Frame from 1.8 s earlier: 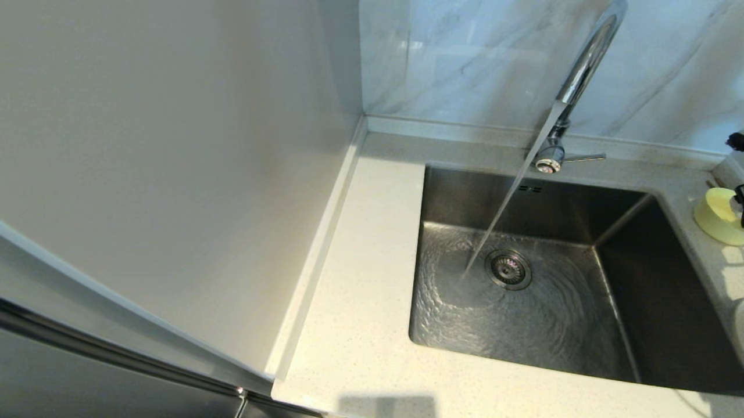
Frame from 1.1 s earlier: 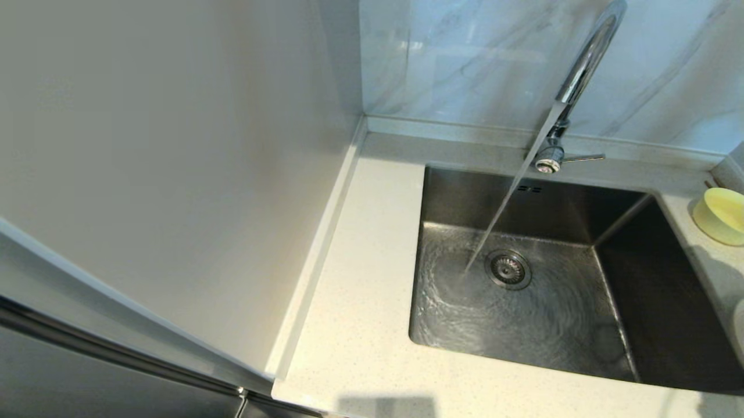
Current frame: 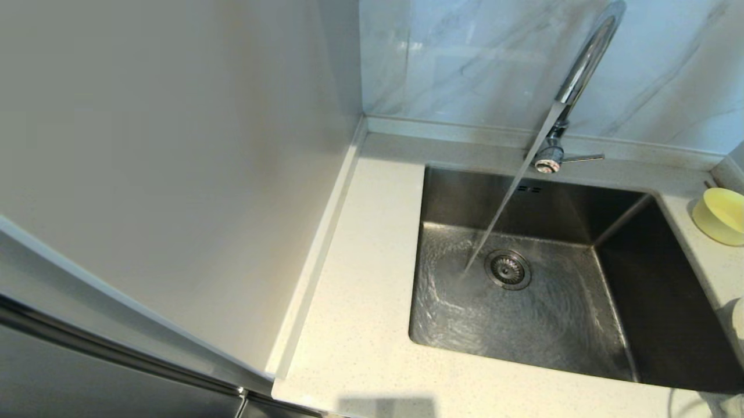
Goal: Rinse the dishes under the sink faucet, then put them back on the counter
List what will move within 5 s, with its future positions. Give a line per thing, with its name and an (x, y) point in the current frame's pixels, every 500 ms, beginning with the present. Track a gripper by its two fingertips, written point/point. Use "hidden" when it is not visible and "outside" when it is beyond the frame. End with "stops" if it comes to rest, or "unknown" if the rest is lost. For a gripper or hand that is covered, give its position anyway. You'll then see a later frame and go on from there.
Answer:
white plate: (739, 327) (740, 326) (742, 311) hidden hidden (705, 288) (640, 281) (575, 275) (553, 234) (540, 214) (533, 207)
robot's right gripper: (727, 406)/outside (738, 394)/outside outside outside (733, 324)/(736, 323) (692, 299)/(695, 299) (624, 286)/(626, 285) (573, 281)/(574, 280) (546, 232)/(547, 231) (534, 207)/(536, 207) (526, 202)/(527, 201)

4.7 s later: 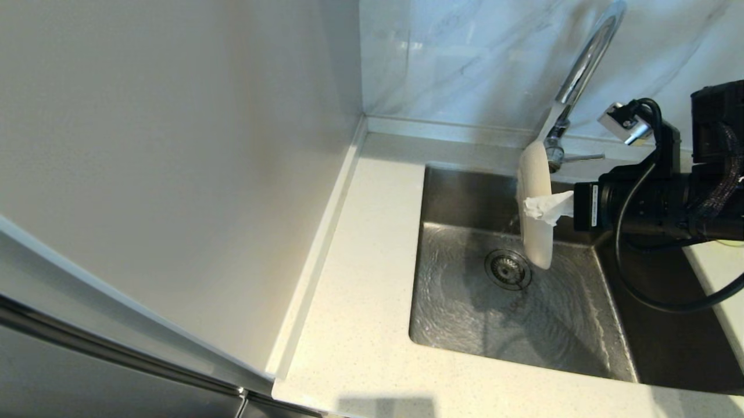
white plate: (535, 206) (532, 207) (529, 210) (523, 216) (535, 229) (595, 260) (632, 249) (659, 218) (645, 288) (659, 282) (682, 261)
robot's right gripper: (529, 201)/(531, 201) (527, 200)/(529, 200) (522, 217)/(524, 216) (513, 225)/(515, 223) (526, 253)/(527, 252) (591, 253)/(593, 254) (648, 195)/(649, 197) (663, 189)/(664, 191) (640, 262)/(641, 263) (661, 220)/(663, 221) (674, 238)/(676, 239)

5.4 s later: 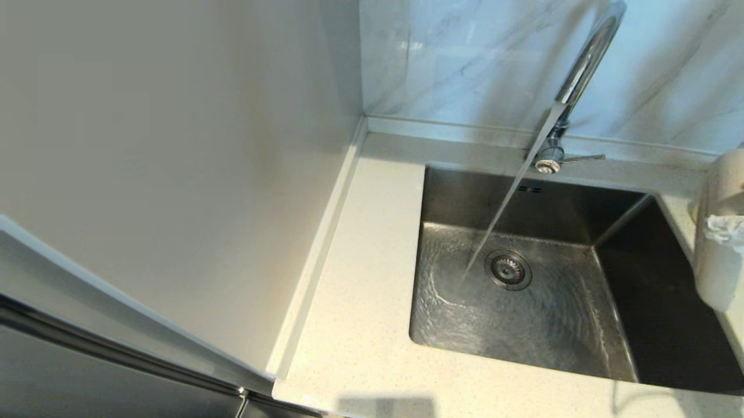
white plate: (723, 230) hidden hidden hidden hidden (739, 325) stops
robot's right gripper: (710, 222)/(713, 222) outside outside outside outside outside outside outside outside outside (711, 183)/(713, 183)

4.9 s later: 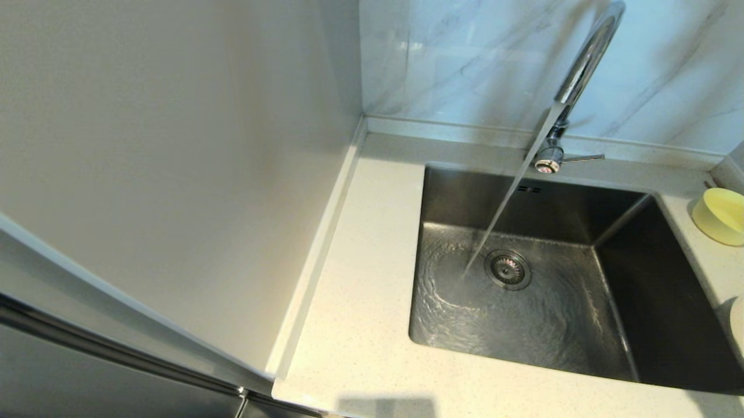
robot's right gripper: outside (613, 184)/(614, 184) (586, 182)/(587, 182) (588, 170)/(589, 170) (591, 165)/(592, 165) (588, 167)/(589, 168) (583, 154)/(585, 154) (594, 144)/(595, 144) (629, 168)/(630, 169) outside outside

